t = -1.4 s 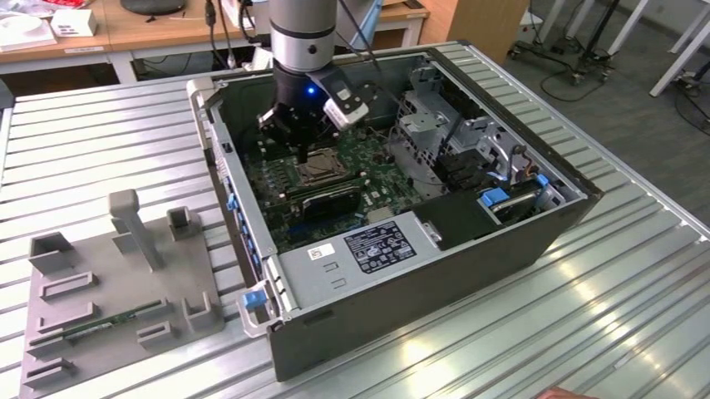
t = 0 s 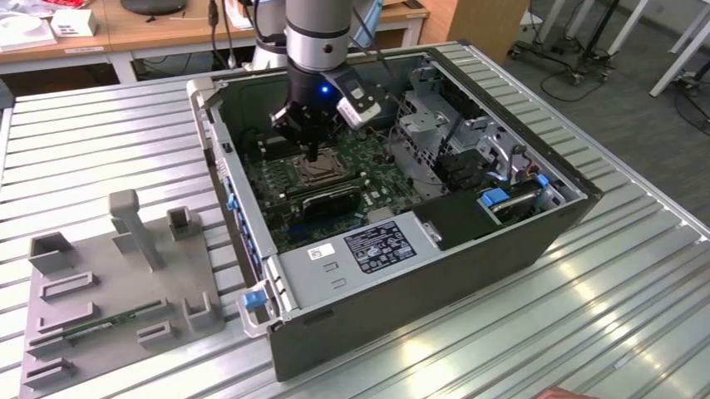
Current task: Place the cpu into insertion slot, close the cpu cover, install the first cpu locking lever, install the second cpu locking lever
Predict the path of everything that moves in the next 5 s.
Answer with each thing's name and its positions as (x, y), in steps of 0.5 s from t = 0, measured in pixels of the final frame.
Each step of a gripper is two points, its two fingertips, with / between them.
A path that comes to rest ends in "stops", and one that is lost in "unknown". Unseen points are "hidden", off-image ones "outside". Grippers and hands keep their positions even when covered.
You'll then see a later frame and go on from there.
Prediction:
gripper: (313, 160)/(313, 160) (314, 162)/(313, 162) (314, 163)/(314, 163) (315, 164)/(314, 164) (315, 167)/(314, 168) (315, 171)/(314, 171) (312, 173)/(312, 173) (310, 175)/(309, 175) stops

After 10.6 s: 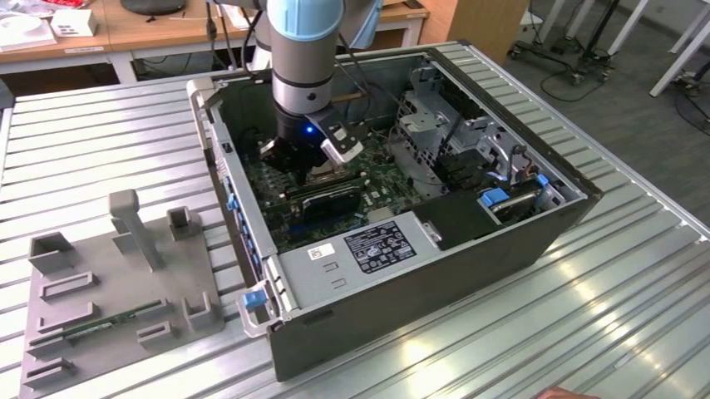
gripper: (302, 183)/(301, 184) (302, 184)/(301, 184) (302, 185)/(302, 185) (302, 185)/(302, 185) (302, 186)/(302, 186) (302, 186)/(302, 186) (302, 185)/(302, 185) (302, 182)/(302, 182) (302, 177)/(302, 177) (302, 172)/(302, 172) (302, 169)/(302, 169)

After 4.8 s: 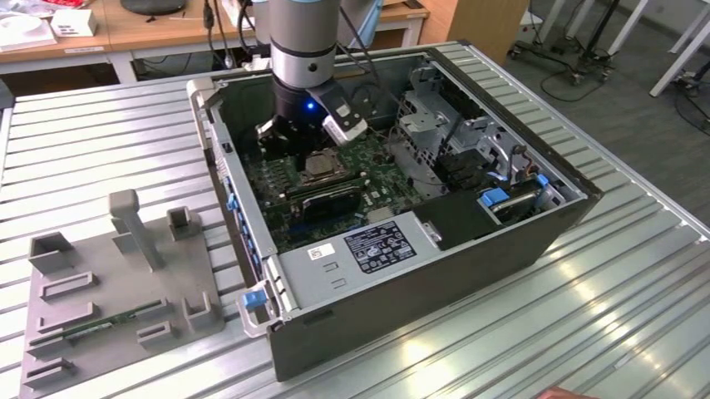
gripper: (302, 169)/(302, 169) (302, 169)/(302, 169) (306, 168)/(306, 168) (312, 166)/(312, 166) (319, 165)/(318, 165) (326, 163)/(326, 163) (330, 161)/(330, 161) (329, 160)/(329, 160) (327, 156)/(327, 156) stops

